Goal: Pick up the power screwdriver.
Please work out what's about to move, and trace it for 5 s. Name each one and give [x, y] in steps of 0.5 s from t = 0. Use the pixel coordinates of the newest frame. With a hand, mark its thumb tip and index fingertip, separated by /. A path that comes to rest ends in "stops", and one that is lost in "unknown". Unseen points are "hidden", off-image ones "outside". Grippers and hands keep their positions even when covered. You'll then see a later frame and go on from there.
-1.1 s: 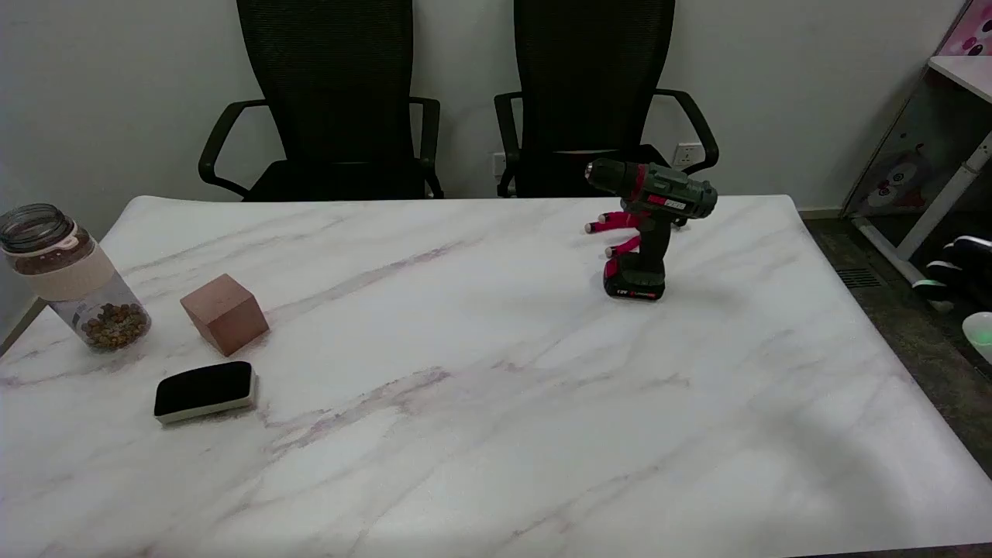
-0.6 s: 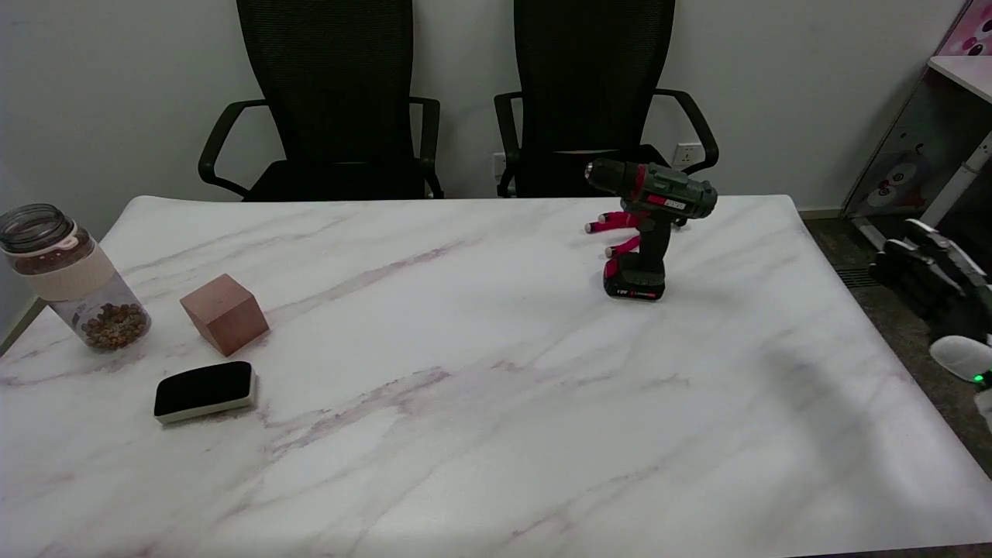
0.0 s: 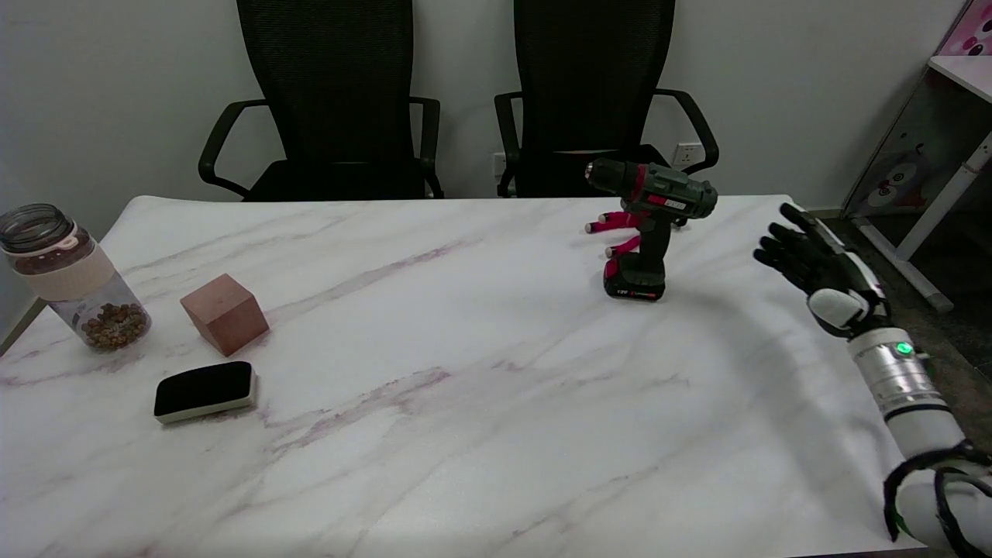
five-fingered robot hand: [786, 271]/[783, 206] [739, 254]/[735, 200] [691, 237]/[687, 195] [668, 233]/[663, 199] [649, 233]/[645, 205] [641, 229]/[636, 207] [639, 228]/[631, 209] [641, 227]/[630, 211] [643, 227]/[629, 213] [641, 229]/[626, 217] [639, 237]/[628, 219]

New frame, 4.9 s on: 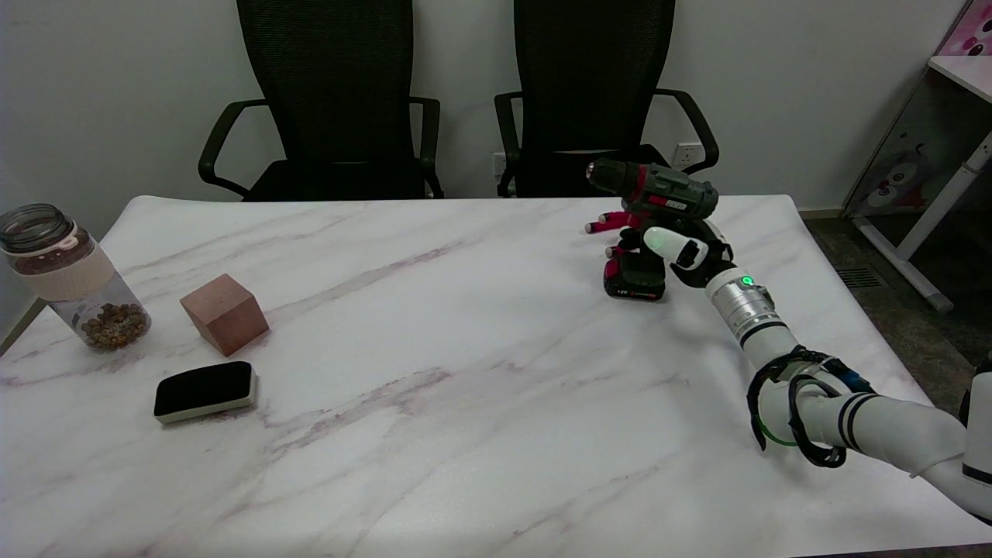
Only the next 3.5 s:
green and red power screwdriver: [649, 226] [653, 229] [657, 233] [653, 231] [658, 226] [648, 210] [632, 184] [618, 161]
five-fingered robot hand: [640, 236]/[628, 219] [636, 240]/[629, 219] [632, 245]/[631, 220] [629, 240]/[631, 218] [614, 223]/[632, 205] [598, 204]/[622, 185] [580, 176]/[604, 157] [563, 155]/[587, 135]

